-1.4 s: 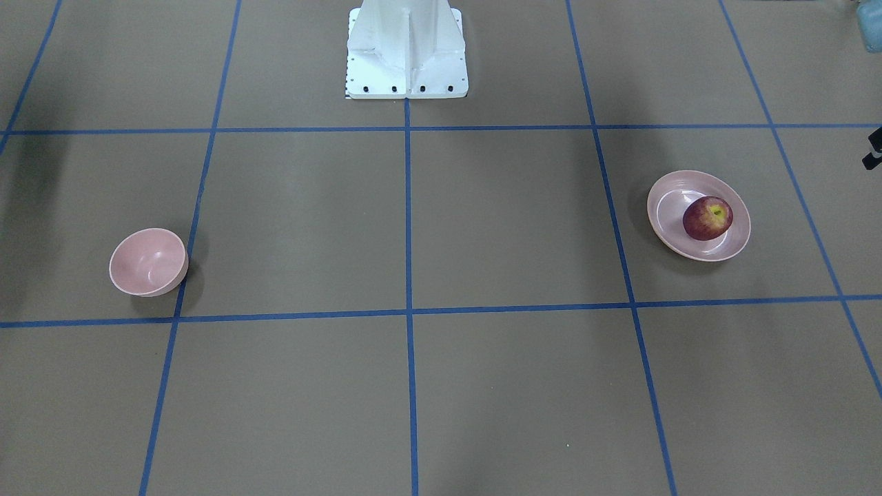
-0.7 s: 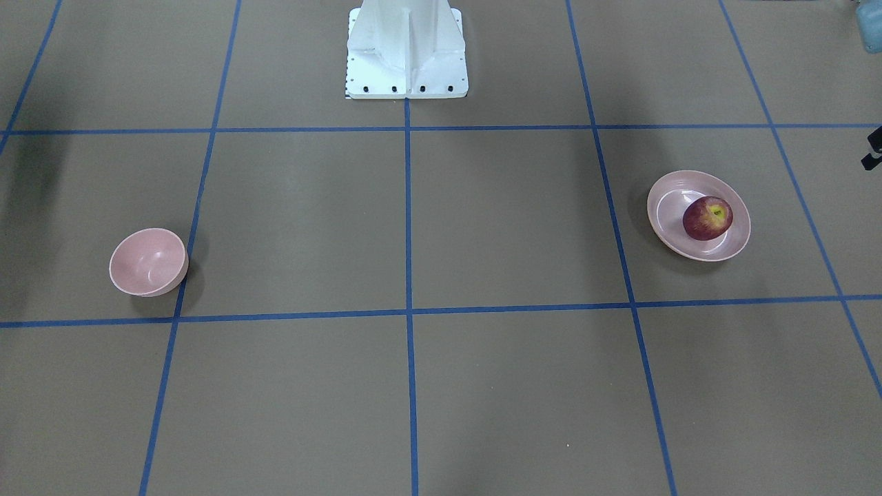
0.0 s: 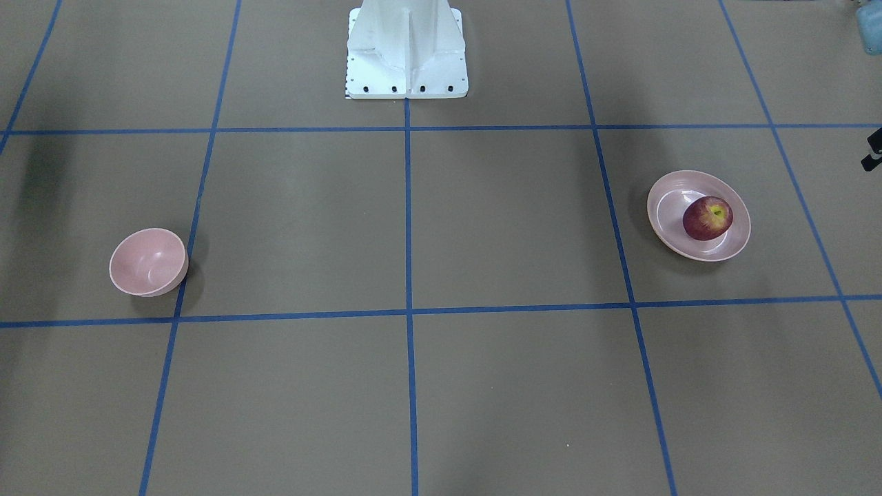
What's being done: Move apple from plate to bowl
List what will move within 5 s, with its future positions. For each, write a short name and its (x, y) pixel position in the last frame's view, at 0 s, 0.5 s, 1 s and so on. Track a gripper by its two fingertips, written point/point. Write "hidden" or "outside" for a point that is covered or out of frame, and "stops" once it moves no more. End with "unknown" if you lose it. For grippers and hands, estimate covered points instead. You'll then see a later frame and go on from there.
small pink bowl: (147, 262) (147, 262) (147, 262) (147, 262) (147, 262) (150, 259) (156, 252) (204, 259) (320, 254) (379, 258) (388, 269)
robot's left gripper: outside/(867, 167) outside/(868, 168) outside/(868, 169) outside/(868, 170) outside/(868, 170) outside/(868, 170) outside/(868, 170) outside/(861, 170) (837, 186)/(790, 184) (790, 194)/(745, 194) (759, 199)/(714, 201)
robot's right gripper: outside (59, 231)/(4, 254) (102, 233)/(50, 251) (112, 239)/(61, 258) (125, 252)/(76, 269) (142, 259)/(106, 270) (131, 264)/(128, 265) (174, 268)/(171, 269) (298, 258)/(296, 258) (367, 261)/(365, 261) (372, 274)/(369, 274)

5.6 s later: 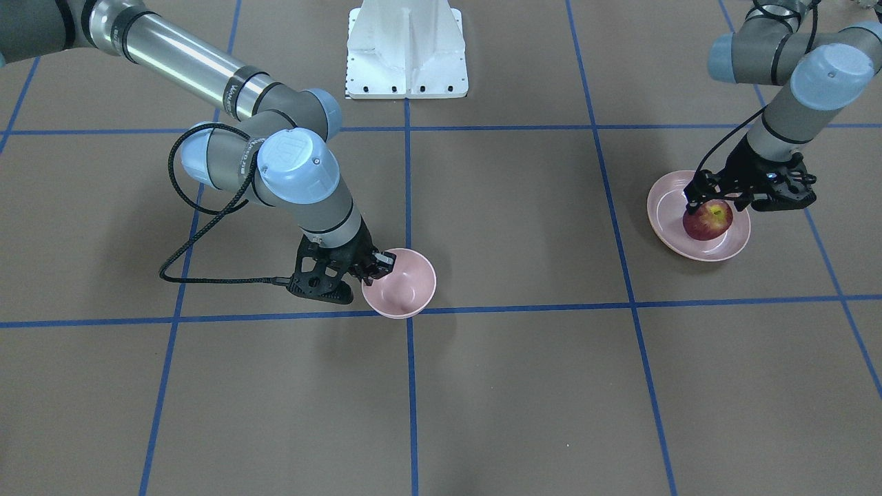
red apple: (707, 218) (707, 218) (707, 218) (692, 218) (608, 221) (523, 224) (443, 228) (413, 258) (394, 278) stops
robot's left gripper: (736, 208)/(691, 211) (734, 213)/(690, 217) (731, 216)/(687, 220) (726, 218)/(687, 221) (709, 199)/(672, 202) (591, 187)/(551, 193) (460, 224)/(417, 234) (418, 262)/(375, 273) (415, 272)/(373, 281) stops
robot's right gripper: (369, 279)/(367, 278) (382, 281)/(354, 277) (362, 276)/(313, 269) (300, 264)/(252, 259) (217, 250)/(167, 251) (113, 241)/(57, 249) (30, 234)/outside (27, 230)/outside (27, 231)/outside (27, 235)/outside (28, 238)/outside

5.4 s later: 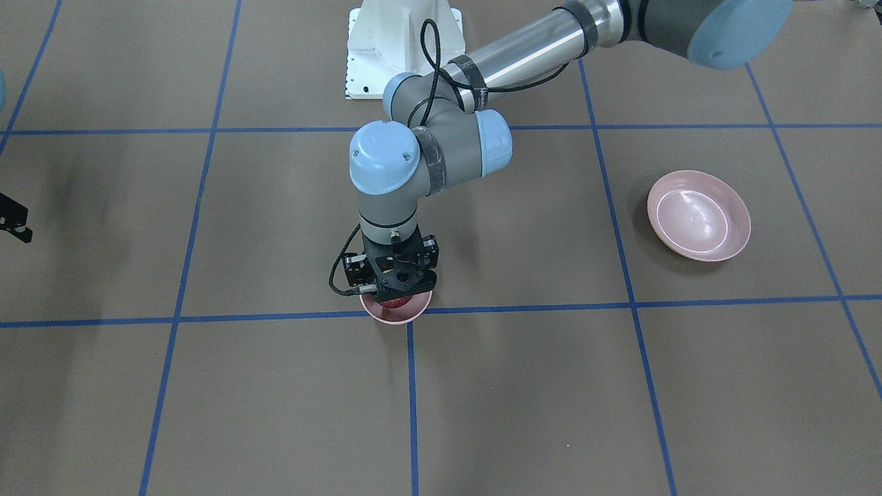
robot's left gripper: (415, 279)/(374, 288) (421, 280)/(375, 290) (419, 271)/(368, 281) (517, 226)/(466, 229) (705, 208)/(651, 200) (862, 204)/(808, 188) outside/(854, 180) outside outside outside outside/(881, 186)
robot's right gripper: (28, 239)/outside (28, 238)/outside (28, 238)/outside (11, 240)/outside outside outside outside outside outside stops

